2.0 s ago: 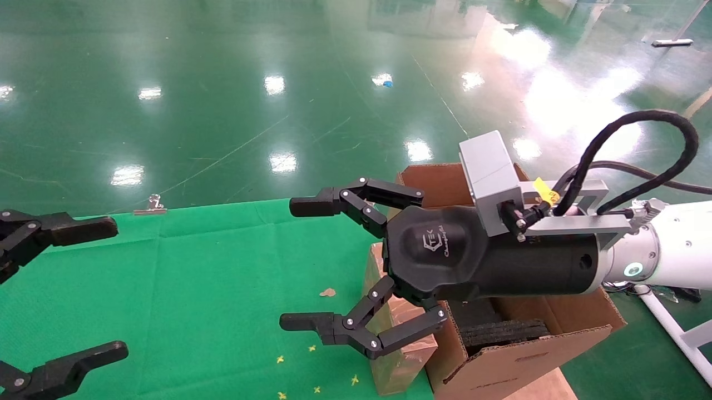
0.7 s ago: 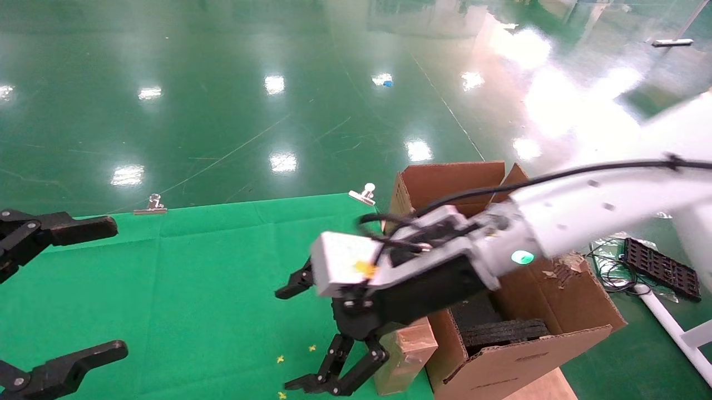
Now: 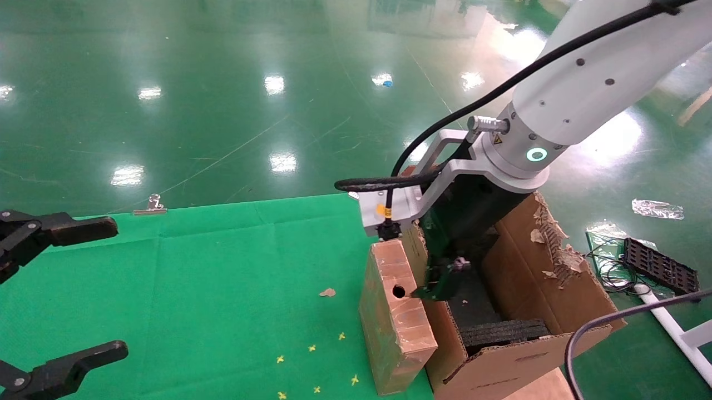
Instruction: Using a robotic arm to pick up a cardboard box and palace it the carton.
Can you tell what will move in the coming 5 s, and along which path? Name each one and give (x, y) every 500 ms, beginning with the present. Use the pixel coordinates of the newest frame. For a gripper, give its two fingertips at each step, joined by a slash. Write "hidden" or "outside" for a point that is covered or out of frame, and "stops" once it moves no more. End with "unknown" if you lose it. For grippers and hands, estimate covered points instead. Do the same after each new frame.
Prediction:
small taped cardboard box: (396, 317) (396, 317) (396, 317) (396, 317) (397, 317) (399, 317) (402, 317) (382, 227) (433, 142) (544, 196) (544, 249)
robot's left gripper: outside/(25, 280) outside/(25, 280) outside/(25, 280) outside/(25, 280) outside/(25, 280) outside/(25, 280) (38, 394)/(33, 285) (55, 365)/(50, 300) (61, 339)/(60, 319) (61, 332)/(61, 325) (61, 342)/(59, 316)
robot's right gripper: (396, 312)/(383, 257) (416, 326)/(401, 273) (414, 330)/(404, 277) (398, 320)/(420, 280) (383, 323)/(414, 296) (389, 335)/(419, 306) (400, 341)/(423, 317) (388, 281)/(399, 271) (460, 148)/(468, 144) (540, 208)/(548, 206) (552, 254)/(560, 253)

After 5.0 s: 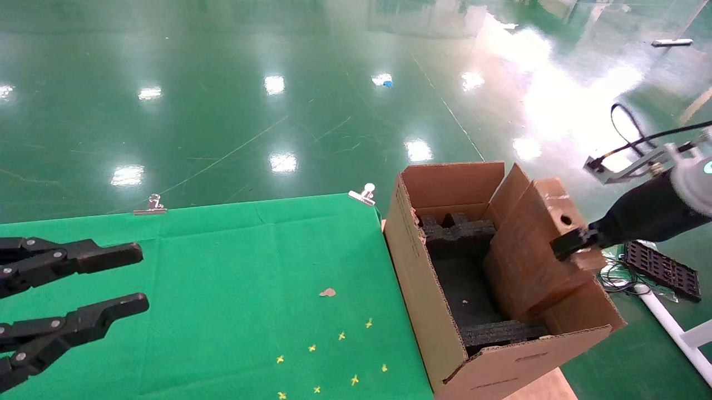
small taped cardboard box: (544, 249) (541, 259) (524, 269) (515, 272) (511, 273) (502, 283) (493, 294) stops
robot's left gripper: (61, 342)/(59, 316) (52, 371)/(47, 296) (35, 399)/(30, 283) outside/(25, 280) stops
robot's right gripper: (552, 254)/(560, 253) (549, 269)/(557, 268) (526, 280)/(533, 279) (511, 292)/(518, 291) (517, 287)/(525, 285) (518, 263)/(537, 259) (515, 182)/(544, 173) (463, 168)/(491, 155) (386, 194)/(408, 173) (332, 224)/(349, 187) (302, 279)/(311, 211)

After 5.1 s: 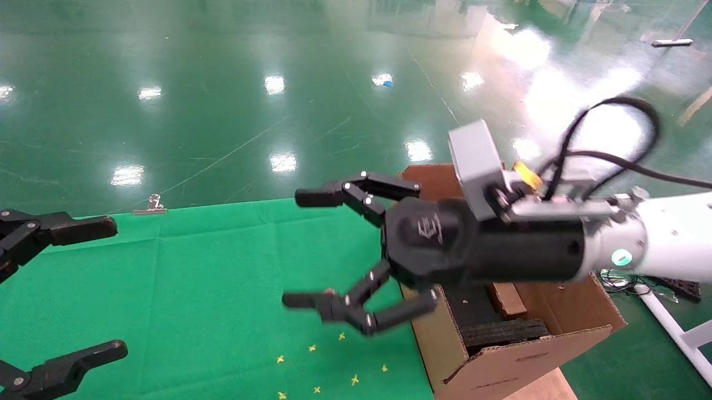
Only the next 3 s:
robot's right gripper: (299, 295)/(306, 219) (297, 336)/(298, 240) (297, 328)/(300, 235) stops

